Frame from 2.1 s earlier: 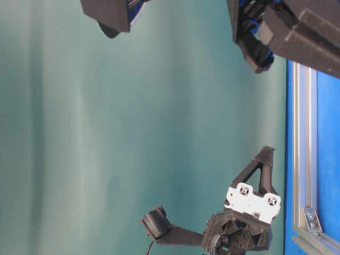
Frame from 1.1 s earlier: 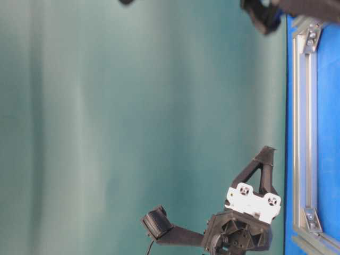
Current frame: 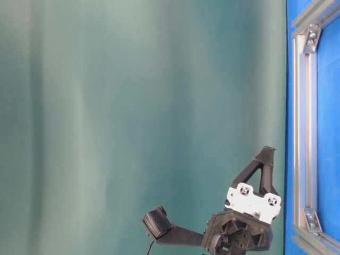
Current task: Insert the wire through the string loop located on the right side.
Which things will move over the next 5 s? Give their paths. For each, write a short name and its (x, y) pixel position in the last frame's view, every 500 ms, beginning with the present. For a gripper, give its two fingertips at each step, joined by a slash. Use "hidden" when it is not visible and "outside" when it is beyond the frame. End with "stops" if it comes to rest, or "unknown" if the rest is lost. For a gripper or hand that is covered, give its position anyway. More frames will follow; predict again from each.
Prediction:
left gripper: (271, 148)/(269, 147) (271, 148)/(269, 147) (271, 148)/(269, 147) (271, 148)/(269, 147) (271, 148)/(269, 147) (271, 148)/(269, 147) (271, 148)/(269, 147) (271, 148)/(269, 147) (271, 148)/(269, 147) (277, 143)/(275, 142) outside

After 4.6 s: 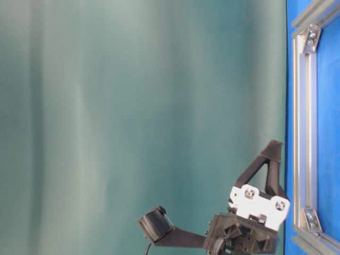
left gripper: (278, 141)/(276, 141) outside (338, 116)/(336, 114) outside outside outside outside outside outside outside outside

